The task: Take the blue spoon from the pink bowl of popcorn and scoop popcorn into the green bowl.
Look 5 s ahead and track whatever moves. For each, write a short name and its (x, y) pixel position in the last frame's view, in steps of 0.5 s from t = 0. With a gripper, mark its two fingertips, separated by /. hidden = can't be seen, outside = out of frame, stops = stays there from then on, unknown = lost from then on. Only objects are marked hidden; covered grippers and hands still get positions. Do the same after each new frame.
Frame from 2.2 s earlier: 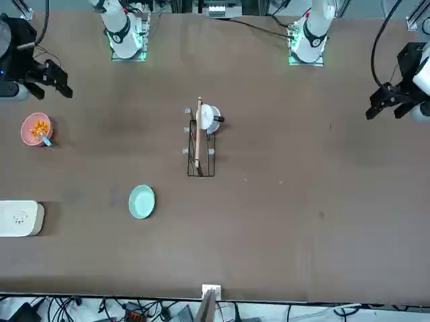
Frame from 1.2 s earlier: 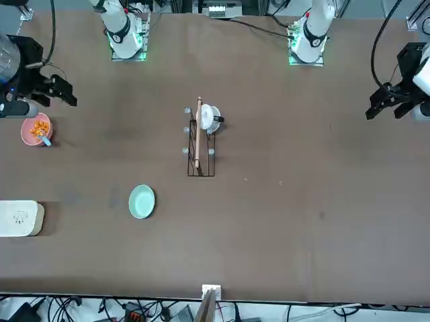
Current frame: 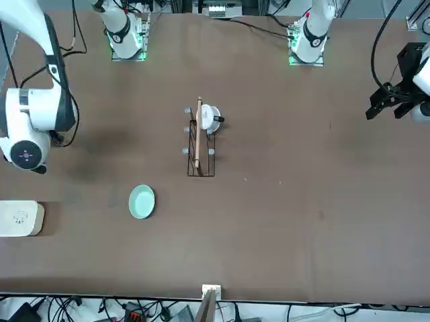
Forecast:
left gripper: (58, 142)/(62, 138) (43, 134)/(47, 129) (36, 132)/(41, 127) (36, 134)/(40, 130) (38, 136)/(42, 132) (40, 138)/(43, 134) (40, 138)/(43, 135) (40, 138)/(44, 134) (39, 137)/(42, 134) (38, 137)/(41, 134) (37, 139)/(39, 136)

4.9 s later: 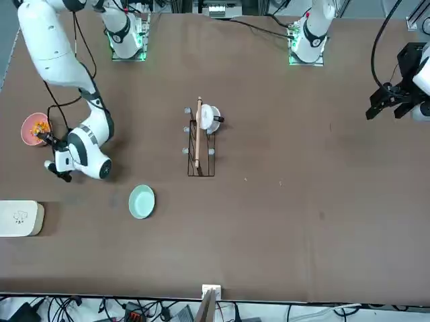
blue spoon: (40, 135) (45, 143) (65, 150) (91, 153) (108, 155) (119, 164) (129, 174) (139, 183) (143, 189) (144, 193) hidden
small portion of orange popcorn: (36, 131) (41, 140) (60, 148) (85, 151) (102, 155) (113, 165) (123, 176) (134, 185) (139, 193) (140, 197) hidden
left gripper: (38, 136)/(40, 134) (43, 146)/(45, 142) (63, 153)/(65, 149) (90, 155)/(90, 151) (109, 156)/(109, 152) (120, 164)/(120, 160) (131, 172)/(129, 168) (142, 180)/(139, 176) (146, 187)/(142, 184) (146, 191)/(142, 188) (147, 193)/(143, 190)

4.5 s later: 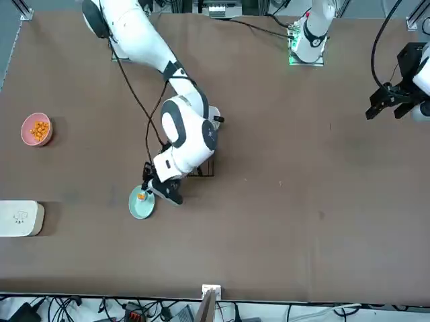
blue spoon: (144, 193) hidden hidden (145, 195) (138, 190) (117, 171) (79, 155) (59, 149) hidden hidden hidden
left gripper: (146, 191)/(142, 188) (147, 193)/(143, 190) (146, 193)/(145, 191) (145, 194)/(147, 191) (137, 192)/(140, 188) (116, 173)/(118, 168) (77, 158)/(79, 153) (47, 146)/(50, 142) (34, 136)/(37, 133) (36, 135)/(39, 131) (40, 138)/(44, 134)

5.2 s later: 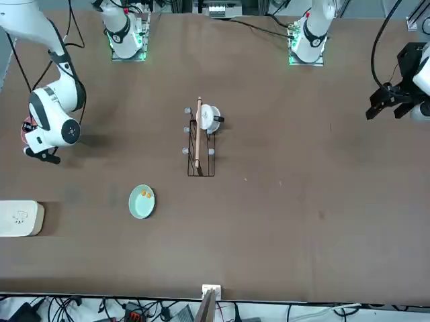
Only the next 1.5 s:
left gripper: (40, 139)/(45, 134) (44, 139)/(48, 134) (57, 143)/(59, 139) (62, 136)/(64, 132)

